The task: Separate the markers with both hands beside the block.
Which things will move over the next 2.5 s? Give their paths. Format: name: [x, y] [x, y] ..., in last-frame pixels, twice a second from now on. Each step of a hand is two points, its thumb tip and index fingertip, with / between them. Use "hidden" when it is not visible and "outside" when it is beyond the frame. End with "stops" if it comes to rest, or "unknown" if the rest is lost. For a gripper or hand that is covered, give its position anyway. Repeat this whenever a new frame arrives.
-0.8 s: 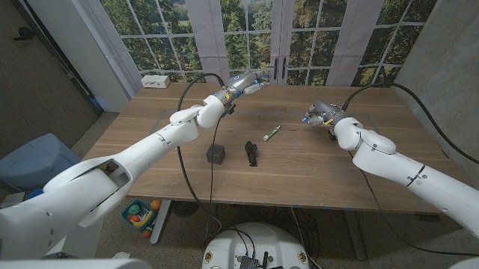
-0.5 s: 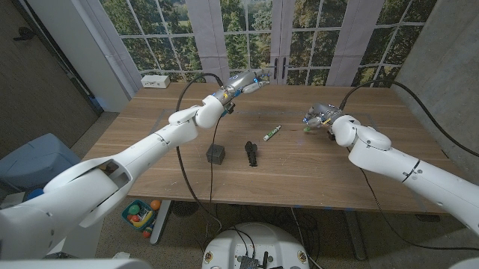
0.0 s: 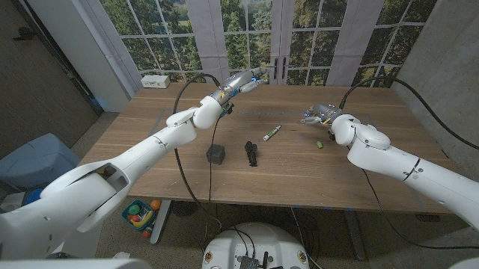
left hand: [264, 81]/[266, 69] [263, 77]/[266, 64] [260, 75]/[259, 65] [255, 77]/[253, 66] [249, 79]/[247, 66] [242, 81]/[240, 67]
right hand: [301, 121]/[305, 114] [300, 111]/[303, 104] [305, 99]/[303, 93] [307, 97]/[305, 89] [307, 97]/[308, 86] [308, 97]/[311, 83]

